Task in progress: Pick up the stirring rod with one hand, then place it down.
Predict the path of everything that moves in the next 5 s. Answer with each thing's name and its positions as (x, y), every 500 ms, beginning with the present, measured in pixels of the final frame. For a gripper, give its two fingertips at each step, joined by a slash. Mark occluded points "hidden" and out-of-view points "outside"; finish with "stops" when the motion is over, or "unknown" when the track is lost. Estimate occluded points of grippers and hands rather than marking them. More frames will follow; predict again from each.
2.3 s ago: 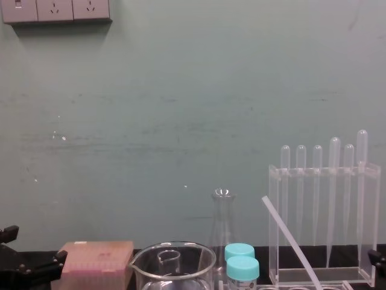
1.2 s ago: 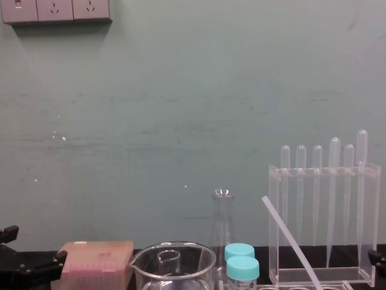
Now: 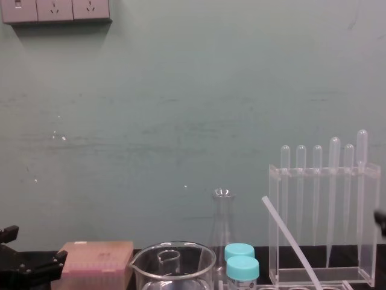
white stirring rod: (306, 267) (306, 267) (306, 267) (306, 267) (306, 267) (306, 267) (307, 267) (308, 266) (309, 230) (312, 154) (315, 144)
right black gripper: (377, 217)/(385, 188) (319, 176)/(353, 140) (274, 202)/(314, 168) (259, 231)/(293, 205) (255, 239)/(289, 216) (258, 237)/(286, 218) (265, 232)/(282, 221) (272, 229)/(280, 224) (279, 187)/(286, 183) (295, 110)/(303, 107) (300, 100)/(308, 97)

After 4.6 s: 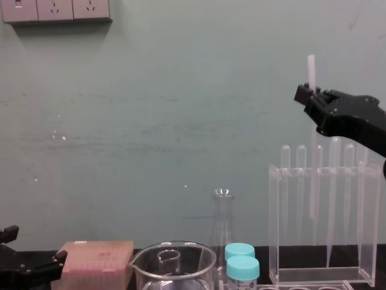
white stirring rod: (313, 137) (315, 146) (318, 155) (319, 160) stops
right black gripper: (298, 93)/(306, 90) (300, 102)/(309, 99) (302, 111)/(311, 108) (303, 116)/(312, 113) stops

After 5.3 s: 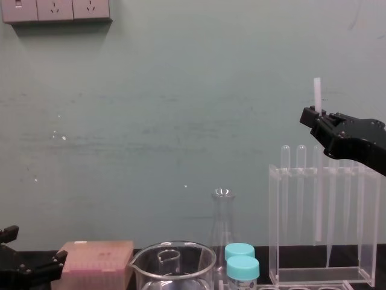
white stirring rod: (319, 160) (318, 159) (321, 178) (321, 201) (317, 221) (311, 242) (310, 254) (309, 259) (307, 264) stops
right black gripper: (303, 115)/(312, 112) (302, 115)/(311, 112) (301, 132)/(310, 127) (297, 154)/(305, 150) (292, 175)/(300, 170) (285, 196)/(292, 192) (280, 210)/(287, 206) (274, 213)/(290, 203) (267, 215)/(294, 199) (275, 168)/(310, 152) (327, 177)/(368, 162)

